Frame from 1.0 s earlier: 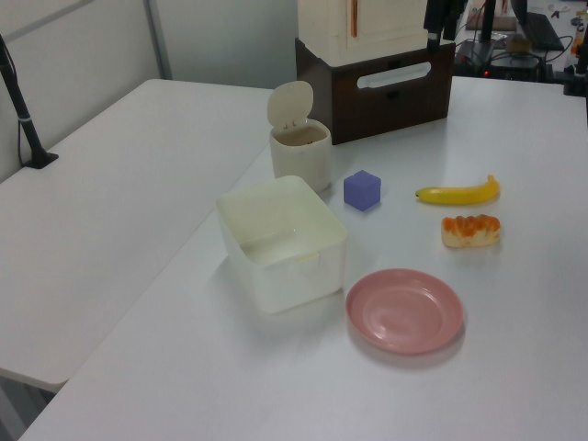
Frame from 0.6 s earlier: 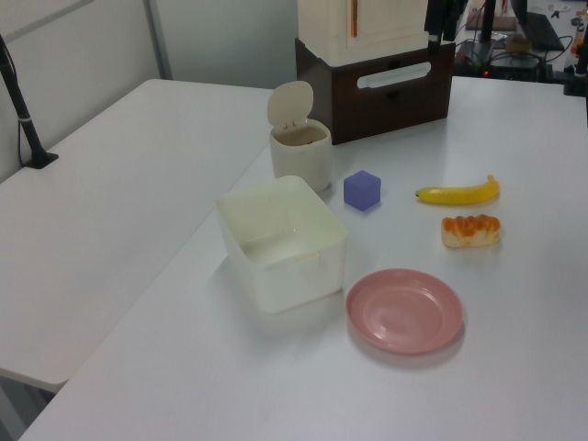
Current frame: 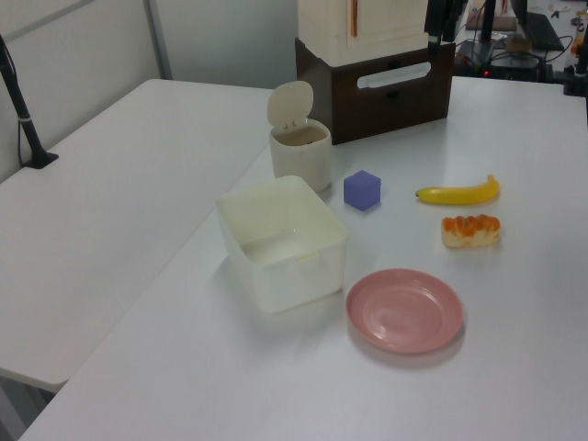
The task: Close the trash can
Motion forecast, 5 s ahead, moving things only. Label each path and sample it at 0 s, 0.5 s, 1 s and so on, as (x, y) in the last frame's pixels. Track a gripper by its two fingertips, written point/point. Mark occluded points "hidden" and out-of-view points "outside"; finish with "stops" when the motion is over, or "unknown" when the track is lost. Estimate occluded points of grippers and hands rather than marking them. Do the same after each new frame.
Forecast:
gripper: (446, 43)/(432, 55) (440, 54)/(427, 67) (439, 54)/(426, 68) (395, 72)/(388, 79) (345, 74)/(345, 74) (327, 62)/(325, 62) (325, 43)/(322, 43) (308, 67)/(305, 66) (304, 81)/(301, 80) (296, 93)/(293, 93) (290, 108)/(288, 108)

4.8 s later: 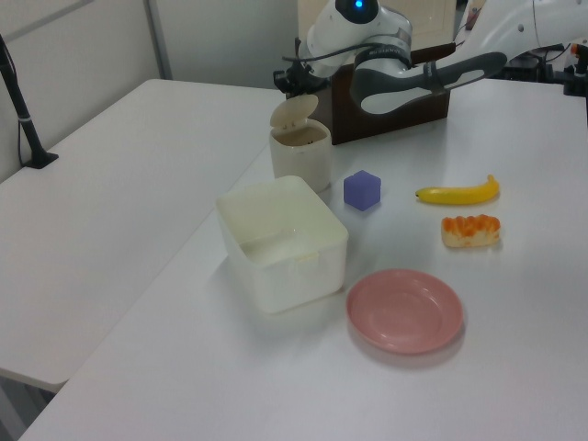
small cream trash can with hinged lid: (300, 146) (302, 155) (306, 158) (308, 156) (308, 154) (308, 155) (310, 159) stops
gripper: (291, 95)/(288, 95) (298, 135)/(296, 136) (306, 137)/(304, 138) (307, 135)/(303, 136) (313, 98)/(308, 99) (309, 119)/(305, 119) (315, 136)/(312, 137) (318, 137)/(315, 139) (318, 127)/(314, 129) (328, 96)/(319, 98) (410, 77)/(403, 86)

